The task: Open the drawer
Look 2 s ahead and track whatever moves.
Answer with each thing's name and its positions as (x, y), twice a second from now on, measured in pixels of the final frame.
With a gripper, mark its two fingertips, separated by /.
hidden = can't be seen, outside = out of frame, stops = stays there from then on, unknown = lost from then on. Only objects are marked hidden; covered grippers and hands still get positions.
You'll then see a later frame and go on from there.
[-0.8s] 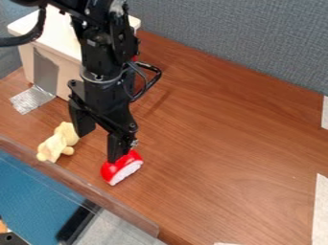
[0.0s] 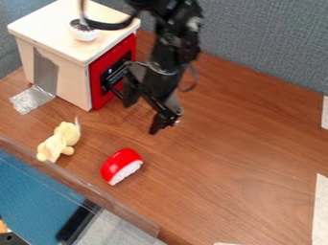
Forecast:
wooden drawer with red front: (87, 58) (87, 58) (87, 58) (110, 69) (132, 80)
black robot gripper: (127, 106)/(152, 134) (137, 88)/(159, 112) (137, 91)/(153, 108) (161, 103)/(174, 116) (185, 114)/(194, 124)

